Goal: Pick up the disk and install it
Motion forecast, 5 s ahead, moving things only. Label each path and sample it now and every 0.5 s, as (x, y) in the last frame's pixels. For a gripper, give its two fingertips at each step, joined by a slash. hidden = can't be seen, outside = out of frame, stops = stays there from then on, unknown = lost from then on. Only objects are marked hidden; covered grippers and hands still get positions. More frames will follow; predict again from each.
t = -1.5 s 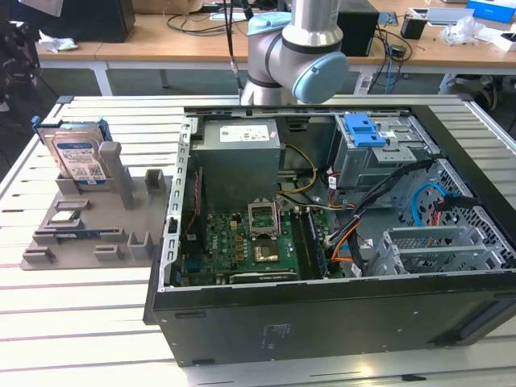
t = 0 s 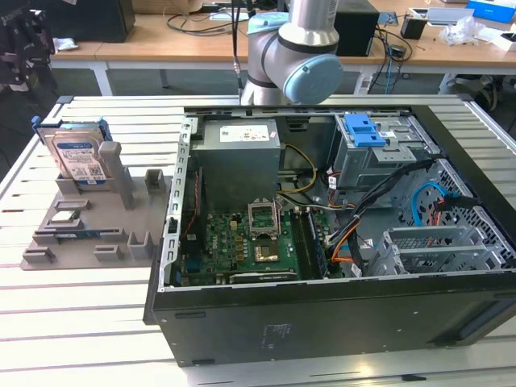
gripper: (48, 90)/(33, 104) (48, 90)/(33, 104) (48, 89)/(33, 104) (50, 88)/(35, 102) (52, 87)/(38, 101) (54, 87)/(39, 101) (54, 88)/(40, 102) (56, 90)/(42, 103) (57, 93)/(43, 107) (56, 98)/(41, 113) (57, 106)/(43, 121)

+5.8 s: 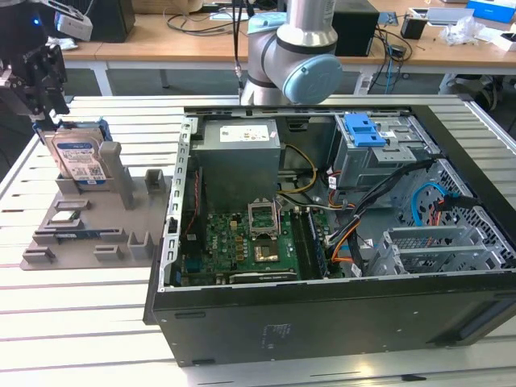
gripper: (61, 116)/(49, 131) (64, 122)/(53, 137) (66, 128)/(56, 143) (68, 133)/(58, 148) (69, 134)/(59, 150) (69, 135)/(59, 150) (68, 138)/(62, 148) stops

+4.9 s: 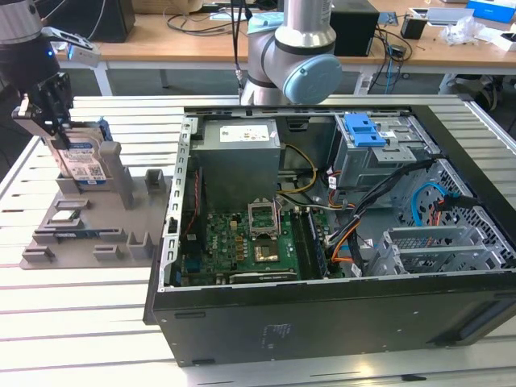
hard disk in blue caddy: (81, 156) (81, 156) (81, 156) (81, 156) (80, 154) (79, 152) (78, 149) (76, 146) (75, 142) (73, 137) (70, 129)
gripper: (68, 139)/(62, 148) (68, 139)/(62, 149) (68, 139)/(62, 149) (68, 139)/(62, 149) (67, 137)/(61, 147) (66, 135)/(60, 144) (65, 133)/(58, 142) (63, 129)/(57, 139) (62, 126)/(55, 136) (59, 121)/(52, 130) (55, 111)/(47, 120)

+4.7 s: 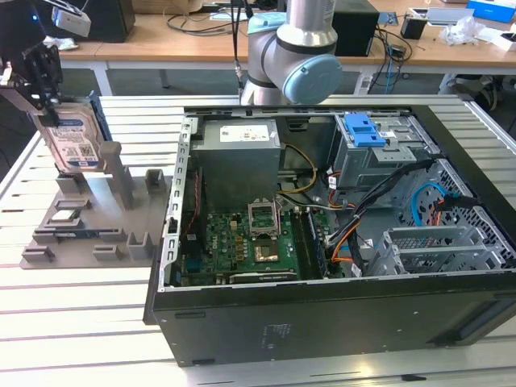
hard disk in blue caddy: (73, 135) (69, 125) (66, 116) (62, 106) (59, 100) (57, 94) (54, 88) (52, 83) (50, 78) (49, 73) (47, 69)
gripper: (57, 116)/(50, 125) (53, 107)/(45, 116) (51, 98)/(43, 107) (45, 86)/(38, 95) (40, 75)/(32, 84) (38, 70)/(29, 79) (35, 66)/(27, 75) (34, 62)/(25, 71) (32, 58)/(23, 67) (30, 54)/(21, 62) (27, 48)/(18, 57)

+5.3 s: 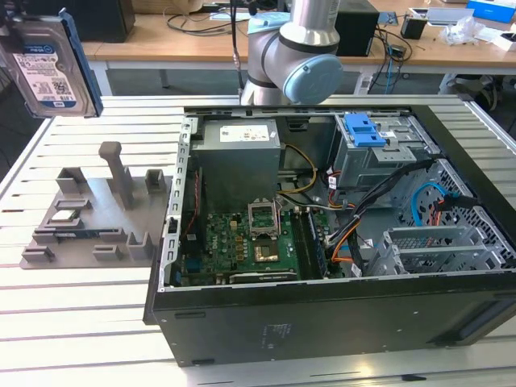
hard disk in blue caddy: (46, 66) (44, 60) (41, 54) (39, 48) (37, 43) (35, 38) (33, 32) (31, 27) (29, 22) (27, 17) (25, 12)
gripper: (25, 44)/(16, 53) (23, 40)/(14, 49) (20, 33)/(10, 41) (16, 24)/(5, 32) (13, 19)/(3, 27) (11, 14)/(0, 22) (8, 7)/outside (6, 3)/outside outside outside outside

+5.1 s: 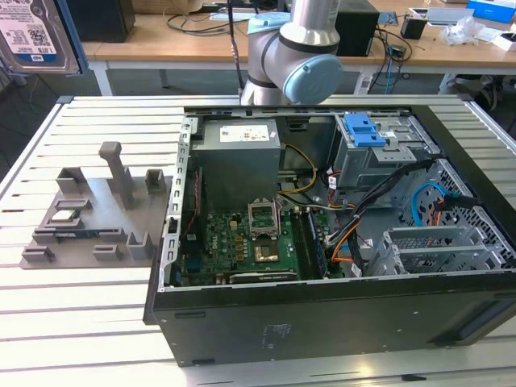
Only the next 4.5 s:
hard disk in blue caddy: (24, 11) (22, 9) (20, 6) (17, 3) (15, 1) (13, 0) (10, 0) (8, 0) stops

